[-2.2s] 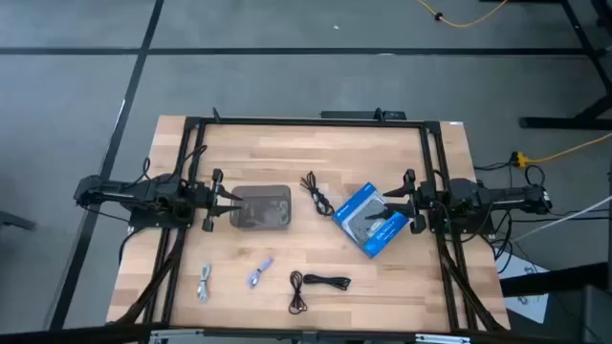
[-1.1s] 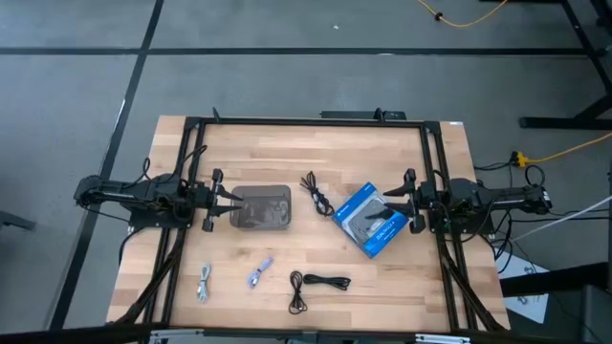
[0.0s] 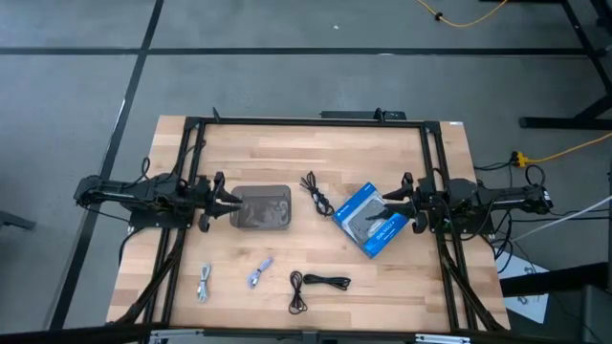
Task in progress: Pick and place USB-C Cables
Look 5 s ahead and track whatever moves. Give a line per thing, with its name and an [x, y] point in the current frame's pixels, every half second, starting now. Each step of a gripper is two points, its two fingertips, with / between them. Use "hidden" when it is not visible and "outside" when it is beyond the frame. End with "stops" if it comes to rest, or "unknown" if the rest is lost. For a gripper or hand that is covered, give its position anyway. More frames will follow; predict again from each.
tightly bundled black cable: [326, 282] [326, 282] [326, 282] [326, 282] [326, 282] [324, 279] [304, 254] [285, 227] [268, 201] [267, 198] [267, 210]
robot's left gripper: [242, 202]/[241, 207] [238, 184]/[237, 189] [240, 185]/[239, 190] [241, 187]/[240, 191] [241, 186]/[240, 191] [241, 186]/[240, 191] [241, 186]/[240, 191] [239, 184]/[238, 190] [238, 196]/[237, 202] stops
robot's right gripper: [384, 205]/[383, 197] [421, 189]/[416, 178] [343, 180]/[347, 173] [325, 259]/[322, 249] [332, 282]/[330, 273] [335, 287]/[334, 278] [324, 269]/[325, 266] [284, 229]/[285, 225] [273, 202]/[274, 198] [272, 200]/[273, 196] [268, 211]/[270, 197]

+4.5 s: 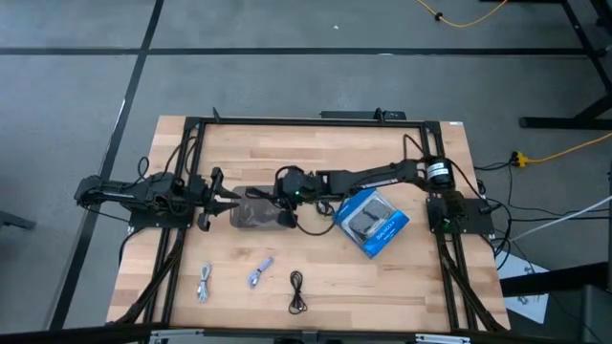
tightly bundled black cable: [267, 198] [267, 211] stops
lavender cable: [260, 272] [260, 272] [260, 272] [260, 272] [260, 272] [260, 272] [260, 272] [259, 270] [256, 246] [258, 217] [266, 203]
robot's right gripper: [272, 200]/[273, 197] [267, 211]/[270, 197] [288, 270]/[279, 260] [295, 286]/[287, 270] [260, 286]/[255, 267] [241, 278]/[237, 260] [259, 280]/[254, 264] [267, 268]/[265, 256] [259, 260]/[259, 259] [270, 215]/[270, 214] [270, 214]/[273, 203]

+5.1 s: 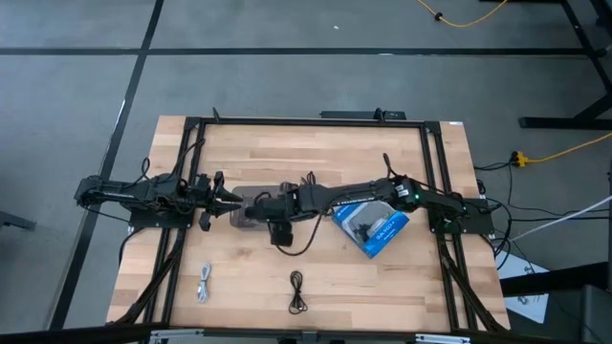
looped black cable: [297, 292] [297, 292] hidden hidden [297, 292] hidden hidden [264, 230] [262, 218] [260, 211] [260, 212]
robot's right gripper: [275, 225]/[277, 213] [300, 275]/[298, 264] [290, 284]/[295, 274] [294, 294]/[302, 288] [290, 293]/[299, 288] [302, 286]/[305, 277] [302, 271]/[302, 269] [285, 232]/[286, 230] [251, 212]/[251, 210] [259, 207]/[260, 198] [307, 206]/[311, 194]

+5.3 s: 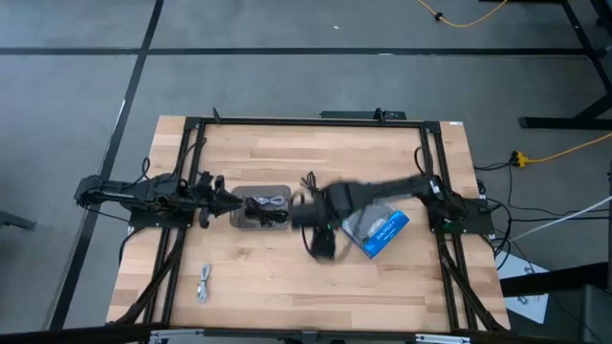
white cable: [204, 283] [204, 283] [204, 283] [204, 283] hidden hidden hidden [307, 256] stops
robot's left gripper: [243, 202]/[241, 206] [235, 184]/[233, 188] [189, 224]/[192, 228] [189, 261]/[191, 266] [184, 267]/[185, 273] [202, 284]/[203, 287] [253, 276]/[253, 278] [231, 262]/[230, 264] [225, 196]/[226, 199] [235, 209]/[235, 212] [244, 210]/[243, 213]
robot's right gripper: [321, 237]/[323, 225] [330, 268]/[331, 254] [330, 261]/[333, 248] [342, 264]/[345, 252] [343, 269]/[347, 257] [345, 271]/[348, 259] [345, 271]/[348, 259] [347, 274]/[350, 262] [336, 261]/[339, 249] [324, 240]/[330, 229] [322, 235]/[328, 224]

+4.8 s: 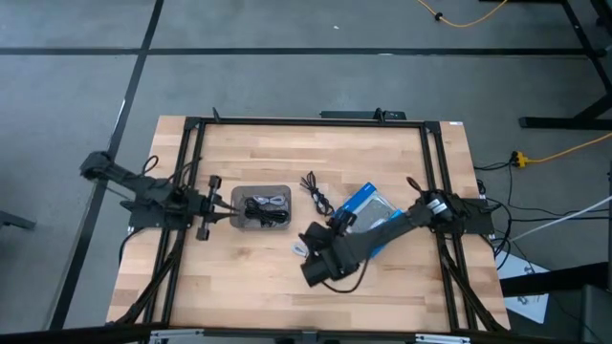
white cable: [310, 254] hidden hidden hidden hidden hidden [262, 206] stops
robot's right gripper: [321, 235]/[327, 224] [313, 233]/[318, 222] [308, 252]/[311, 241] [305, 261]/[308, 251] [305, 255]/[306, 253] [269, 230]/[269, 227] [262, 206]/[263, 202] [285, 202]/[289, 191] [321, 183]/[327, 173] [341, 151]/[347, 143] [336, 142]/[345, 138]

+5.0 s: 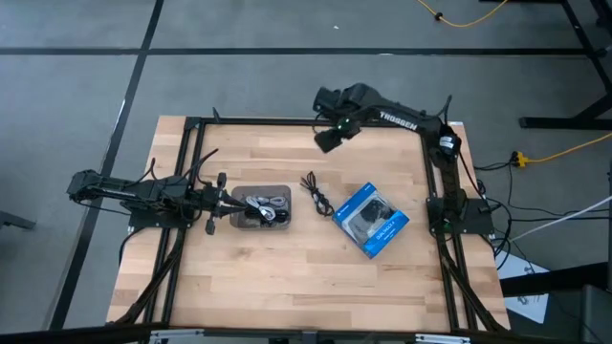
loosely bundled black cable: [317, 194] [317, 194] [317, 194] [318, 198] [312, 180] [290, 188] [269, 196] [266, 203] stops
robot's right gripper: [334, 144]/[343, 139] [325, 181]/[329, 172] [315, 202]/[319, 195] [315, 206]/[321, 200] [314, 181]/[315, 179] [271, 186]/[273, 183] [264, 203]/[266, 197] [263, 208]/[267, 197] [259, 196]/[263, 184] [292, 206]/[295, 195] [329, 220]/[330, 208]

